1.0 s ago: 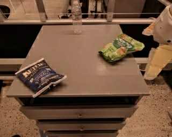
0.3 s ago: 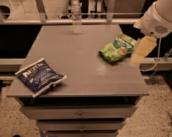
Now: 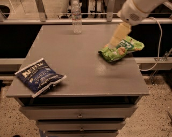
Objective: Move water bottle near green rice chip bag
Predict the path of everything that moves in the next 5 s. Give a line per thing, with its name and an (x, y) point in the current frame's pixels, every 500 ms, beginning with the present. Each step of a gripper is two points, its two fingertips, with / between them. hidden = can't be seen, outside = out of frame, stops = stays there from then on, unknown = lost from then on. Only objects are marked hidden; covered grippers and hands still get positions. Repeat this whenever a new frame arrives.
clear plastic water bottle: (77, 18) (77, 18) (77, 18) (77, 18) (77, 18) (77, 18) (76, 18) (76, 18) (75, 17) (81, 18) (89, 20)
robot gripper with yellow fingers: (110, 47)/(117, 15) (101, 38)/(110, 9) (95, 35)/(106, 8) (87, 36)/(101, 12) (80, 34)/(95, 13) (74, 29)/(89, 12) (68, 24)/(83, 11) (66, 20)/(78, 11) (69, 18)/(76, 14) (75, 20)/(83, 15) (82, 21)/(90, 16)

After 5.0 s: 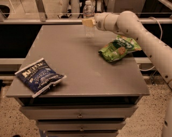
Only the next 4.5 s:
clear plastic water bottle: (89, 20) (97, 20) (102, 22) (104, 25) (107, 28) (107, 28) (108, 29) stops
robot gripper with yellow fingers: (82, 21)/(90, 16) (90, 22)/(99, 17) (95, 24)/(103, 19) (97, 27)/(105, 21) (99, 30)/(107, 24) (98, 33)/(111, 24) (96, 37)/(114, 24) (99, 40)/(121, 24) (111, 41)/(134, 24) (136, 45)/(161, 26)

